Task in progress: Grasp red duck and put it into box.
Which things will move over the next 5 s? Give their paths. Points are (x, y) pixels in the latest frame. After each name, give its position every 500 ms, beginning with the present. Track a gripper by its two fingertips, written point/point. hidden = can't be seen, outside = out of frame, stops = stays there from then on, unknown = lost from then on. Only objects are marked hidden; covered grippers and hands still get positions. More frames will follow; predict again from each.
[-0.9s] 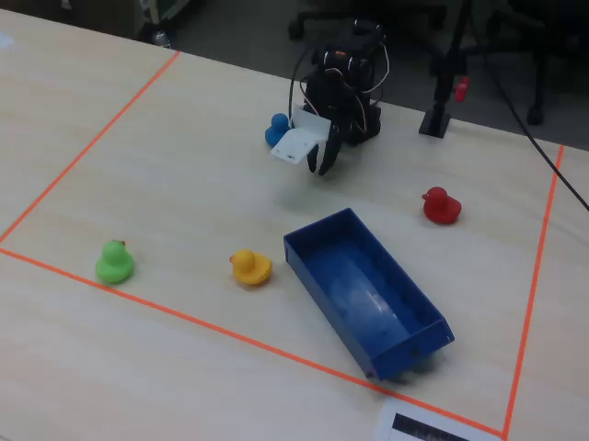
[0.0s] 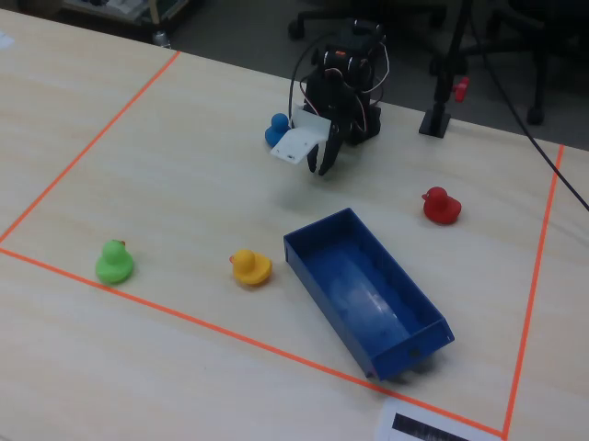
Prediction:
black robot gripper: (312, 172)/(321, 175) (312, 172)/(321, 175) (312, 172)/(322, 176) (311, 171)/(324, 176) (343, 141)/(377, 144) (401, 149)/(451, 146) (413, 165)/(464, 162) (414, 182)/(462, 179) (414, 198)/(460, 196) (417, 203)/(453, 203) (418, 203)/(456, 206)

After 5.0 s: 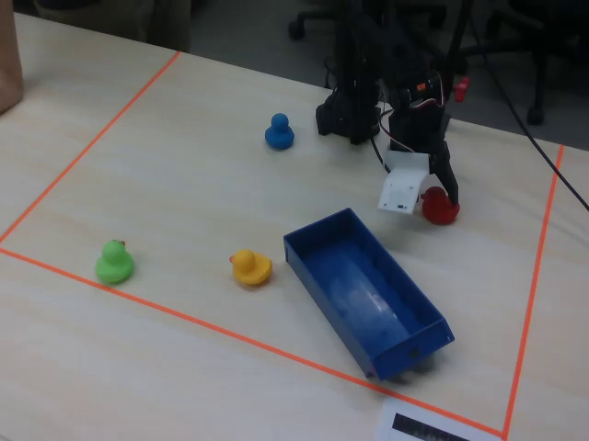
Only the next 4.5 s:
red rubber duck: (440, 206) (436, 204) (414, 226) (392, 249) (375, 265) (365, 274) (356, 282) (352, 286) stops
black robot gripper: (418, 203)/(456, 206) (420, 202)/(440, 205) (397, 225)/(416, 229) (375, 247)/(392, 252) (356, 247)/(371, 251) (341, 210)/(353, 214) (326, 174)/(335, 176) (320, 164)/(328, 165) (320, 170)/(329, 172) (319, 175)/(330, 178)

